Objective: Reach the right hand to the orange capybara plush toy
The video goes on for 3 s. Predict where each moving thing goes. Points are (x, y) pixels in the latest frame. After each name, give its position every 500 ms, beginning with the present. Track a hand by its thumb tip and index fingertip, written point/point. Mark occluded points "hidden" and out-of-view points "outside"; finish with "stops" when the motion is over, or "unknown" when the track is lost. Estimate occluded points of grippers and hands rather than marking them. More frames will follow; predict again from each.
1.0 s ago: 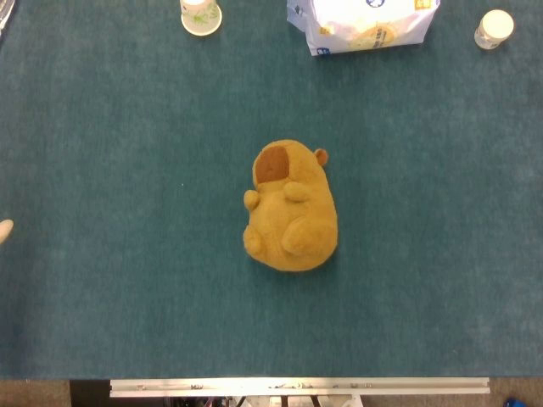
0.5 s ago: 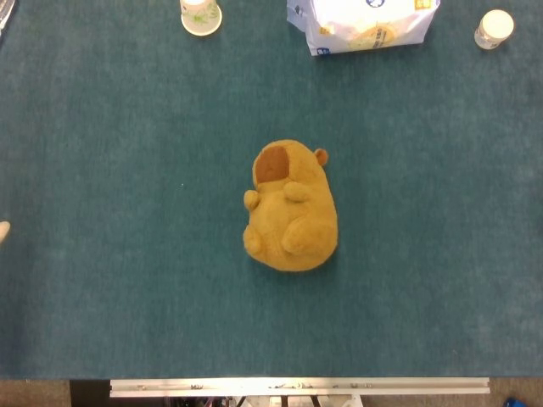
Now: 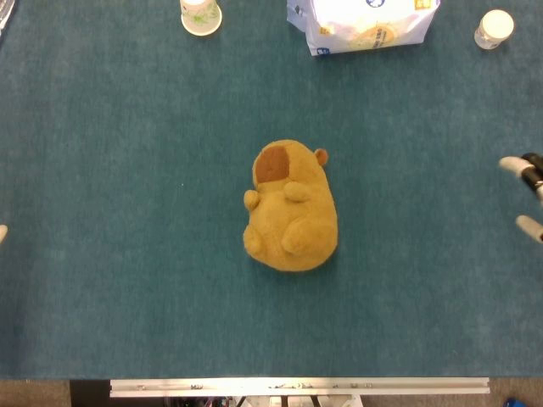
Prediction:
left robot hand: (4, 228)/(0, 187) (3, 231)/(0, 190) outside outside (1, 239)/(0, 198) outside (14, 231)/(0, 188)
right robot hand: (519, 220)/(502, 162) (447, 227)/(407, 180) (384, 219)/(344, 194) (366, 210)/(332, 198) (362, 209)/(329, 198) (387, 201)/(351, 181) (438, 188)/(393, 154)

